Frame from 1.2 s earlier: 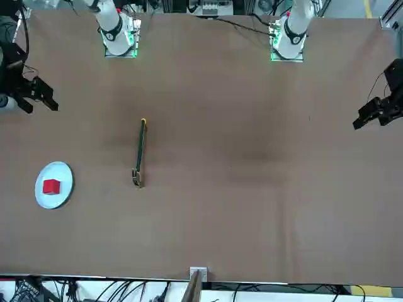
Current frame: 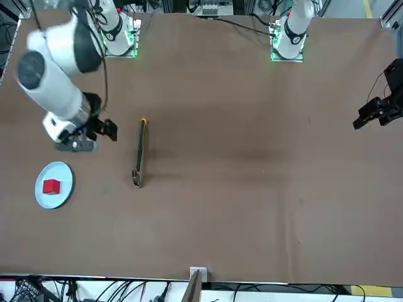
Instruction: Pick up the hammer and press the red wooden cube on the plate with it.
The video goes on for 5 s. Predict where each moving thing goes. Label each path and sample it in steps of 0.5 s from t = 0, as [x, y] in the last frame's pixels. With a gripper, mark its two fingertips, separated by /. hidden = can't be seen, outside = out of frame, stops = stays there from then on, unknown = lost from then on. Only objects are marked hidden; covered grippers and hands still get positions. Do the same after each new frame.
green-handled claw hammer: [139, 155] [139, 155] [139, 155] [139, 155] [139, 155] [138, 155] [122, 155] [67, 152] [38, 152] [47, 158] [42, 158]
left gripper: [115, 139]/[94, 139] [130, 152]/[112, 150] [139, 160]/[123, 157] [142, 166]/[127, 162] [143, 168]/[131, 165] [142, 168]/[133, 167] [124, 170]/[116, 168] [71, 168]/[63, 167] [43, 168]/[35, 166] [51, 172]/[44, 171] [46, 172]/[38, 170]

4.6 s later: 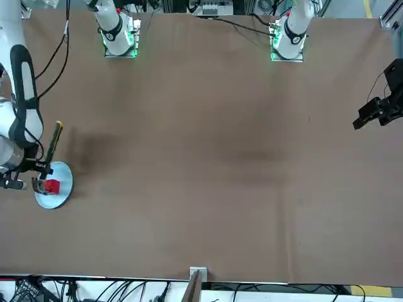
green-handled claw hammer: [48, 160] [40, 157] [49, 152] [43, 152] [45, 152] [49, 159] [67, 154] [89, 154] [111, 155] [133, 155] [133, 155]
left gripper: [52, 173]/[44, 171] [44, 172]/[36, 170] [54, 166]/[45, 165] [48, 166]/[40, 164] [49, 166]/[41, 165] [53, 171]/[45, 170] [72, 167]/[64, 165] [93, 167]/[85, 166] [115, 167]/[106, 166] [137, 167]/[128, 167] [120, 156]/[106, 157]

